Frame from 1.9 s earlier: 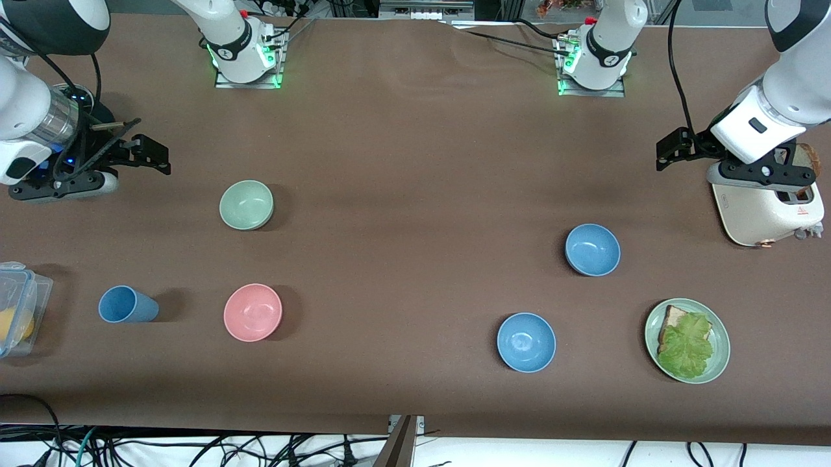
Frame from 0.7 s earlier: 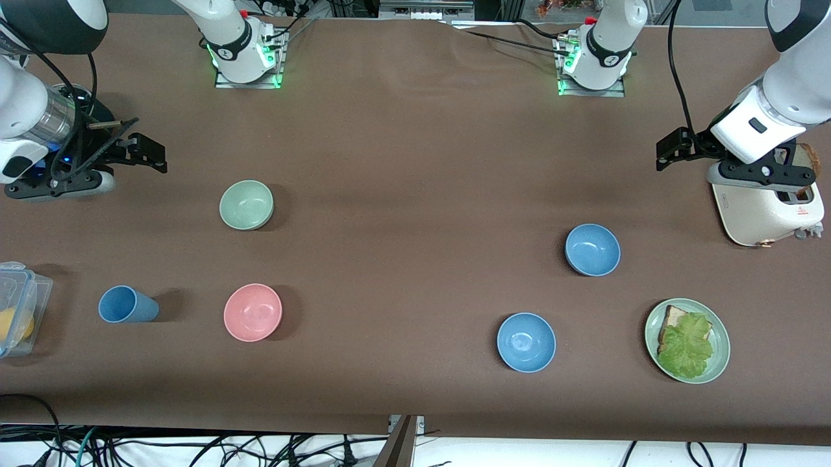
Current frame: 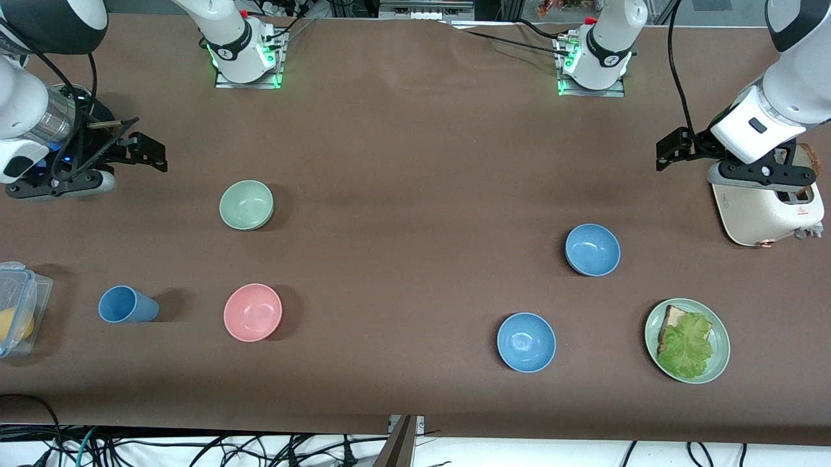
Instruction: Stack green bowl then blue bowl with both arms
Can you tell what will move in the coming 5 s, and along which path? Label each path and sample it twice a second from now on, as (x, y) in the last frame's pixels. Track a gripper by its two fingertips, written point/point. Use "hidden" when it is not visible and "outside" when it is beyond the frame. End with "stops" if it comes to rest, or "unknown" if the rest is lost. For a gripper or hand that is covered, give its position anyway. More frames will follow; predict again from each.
green bowl: (247, 205) (247, 205) (247, 205) (247, 205) (247, 205) (247, 205) (256, 208) (265, 212) (341, 221) (414, 232) (425, 238)
robot's right gripper: (115, 174)/(163, 167) (116, 173)/(164, 167) (118, 173)/(166, 166) (134, 182)/(178, 177) (174, 203)/(211, 199) (200, 201)/(233, 199) (218, 202)/(233, 201) (233, 209)/(235, 208) (311, 220)/(313, 220) (399, 225)/(401, 225) (394, 233)/(411, 237)

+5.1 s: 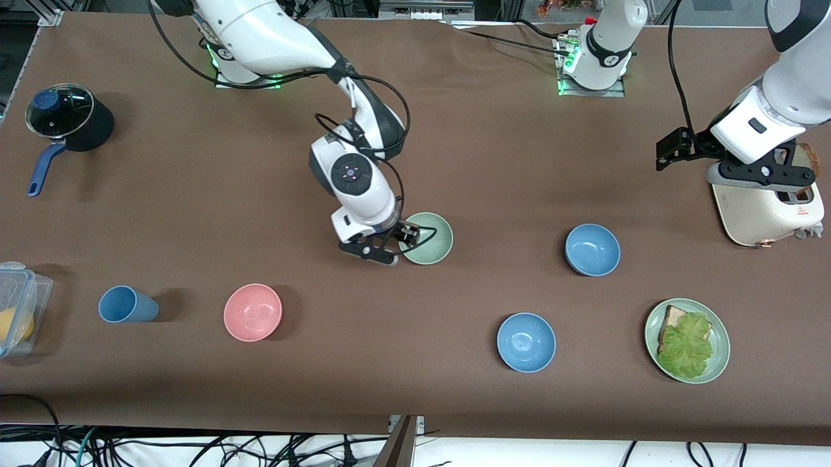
blue bowl: (592, 249) (592, 249) (592, 249) (592, 249) (592, 249) (592, 251) (574, 249) (502, 232) (429, 218) (427, 231) (426, 236)
robot's left gripper: (660, 166)/(709, 171) (659, 165)/(708, 170) (639, 179)/(684, 184) (604, 240)/(641, 246) (597, 252)/(631, 261) (607, 257)/(616, 259) (609, 257)/(611, 258) (520, 234)/(522, 235) (452, 226)/(454, 226) (445, 237)/(454, 238) (445, 231)/(480, 232)
robot's right gripper: (385, 236)/(408, 242) (256, 234)/(296, 242) (160, 185)/(207, 187) (114, 161)/(161, 159) (118, 161)/(166, 159) stops

